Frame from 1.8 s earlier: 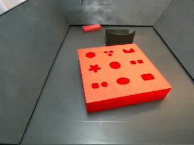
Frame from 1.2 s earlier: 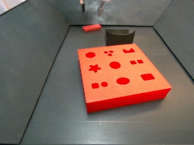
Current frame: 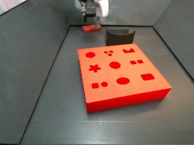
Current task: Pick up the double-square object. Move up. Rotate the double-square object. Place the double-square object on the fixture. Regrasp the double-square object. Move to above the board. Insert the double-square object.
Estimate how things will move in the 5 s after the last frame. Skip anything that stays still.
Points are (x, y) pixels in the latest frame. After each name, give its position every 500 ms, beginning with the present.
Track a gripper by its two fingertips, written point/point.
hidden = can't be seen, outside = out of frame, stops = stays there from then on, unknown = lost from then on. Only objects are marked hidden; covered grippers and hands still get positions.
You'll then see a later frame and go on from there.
red double-square peg: (92, 28) (91, 28) (91, 28) (91, 28) (91, 26) (91, 24) (91, 20) stops
gripper: (97, 27)/(86, 23) (94, 32)/(84, 27) (91, 31)/(85, 28) (90, 31)/(86, 29) (91, 32)/(87, 29) (91, 27)/(87, 25) (91, 22)/(86, 21) (90, 19)/(85, 17) (89, 19)/(86, 17) (88, 19)/(87, 17) (86, 19)/(88, 17)

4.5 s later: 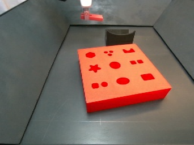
red double-square peg: (92, 17) (92, 18) (91, 18) (91, 19) (89, 19) (87, 22) (87, 27) (86, 33) (87, 37) stops
gripper: (88, 19)/(87, 17) (86, 19)/(88, 17) (85, 19)/(90, 17) (84, 19)/(90, 17) (84, 19)/(91, 17) (84, 18)/(91, 18) (83, 22)/(91, 22) (84, 31)/(91, 31) (81, 36)/(94, 36) (80, 30)/(96, 30) (79, 20)/(96, 19)

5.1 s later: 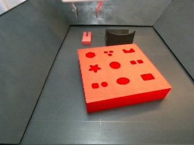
gripper: (79, 18)/(96, 17) (79, 20)/(95, 17) (80, 21)/(94, 17) (83, 22)/(92, 16) (85, 22)/(89, 16) (89, 22)/(86, 16) (92, 22)/(83, 16) (94, 21)/(81, 17) (95, 20)/(79, 18) (96, 19)/(79, 19) (95, 25)/(79, 24)

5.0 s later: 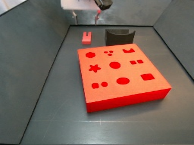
red double-square peg: (87, 38) (87, 38) (86, 38) (86, 32) (86, 24) (86, 13) (85, 3) (92, 13) (102, 21) (109, 19) (114, 10)
gripper: (95, 25)/(79, 24) (95, 32)/(79, 32) (92, 37)/(83, 37) (91, 31)/(84, 31) (92, 23)/(84, 23) (92, 13)/(84, 13) (91, 1)/(83, 1) (97, 13)/(89, 13) (106, 21)/(98, 21) (114, 24)/(106, 24) (125, 8)/(116, 8)

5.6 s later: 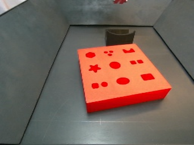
red double-square peg: (121, 0) (121, 8) (120, 19) (120, 31) (120, 35) stops
gripper: (126, 2)/(117, 2) (124, 11)/(116, 11) (123, 26)/(115, 26) (123, 36)/(115, 36) (129, 33)/(112, 33) (132, 20)/(113, 20) (136, 9)/(115, 8) (140, 2)/(117, 0) (138, 1)/outside (137, 1)/outside outside

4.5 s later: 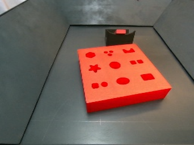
red double-square peg: (120, 35) (120, 35) (120, 35) (120, 35) (120, 35) (120, 35) hidden hidden (121, 25) hidden hidden
gripper: (137, 1)/outside outside outside outside (130, 14)/(111, 13) (128, 26)/(110, 27) (128, 32)/(111, 33) (123, 32)/(116, 32) (127, 17)/(119, 18) outside outside

